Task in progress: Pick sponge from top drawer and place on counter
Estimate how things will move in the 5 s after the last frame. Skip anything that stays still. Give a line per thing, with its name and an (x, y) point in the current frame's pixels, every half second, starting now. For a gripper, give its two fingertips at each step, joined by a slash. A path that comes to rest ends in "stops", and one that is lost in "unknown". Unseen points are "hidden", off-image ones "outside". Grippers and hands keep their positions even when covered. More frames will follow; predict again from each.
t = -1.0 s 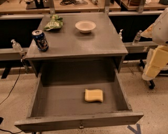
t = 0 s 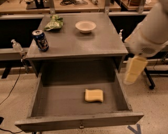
yellow sponge: (94, 96) (94, 96) (94, 96) (94, 96) (94, 96) (94, 96) (94, 96) (94, 95) (93, 92) (97, 88) (104, 82)
robot gripper with yellow fingers: (128, 83)/(125, 41) (107, 87)/(105, 51) (97, 91)/(94, 59) (97, 96)/(94, 64) (97, 100)/(94, 69) (96, 102)/(93, 74) (94, 104)/(91, 79) (92, 104)/(90, 83) (90, 98)/(88, 85) (94, 95)/(92, 82) (101, 88)/(99, 75)

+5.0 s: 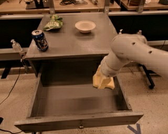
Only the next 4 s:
yellow sponge: (104, 82) (108, 64) (106, 50) (104, 42) (101, 40) (100, 39) (100, 40) (100, 43) (99, 46)
robot gripper with yellow fingers: (101, 88)/(99, 75) (105, 71)/(103, 57) (103, 56)/(102, 44) (100, 48)/(100, 36) (97, 45)/(98, 33) (97, 44)/(98, 33) (99, 45)/(100, 29) (103, 46)/(104, 24) (108, 47)/(108, 19)

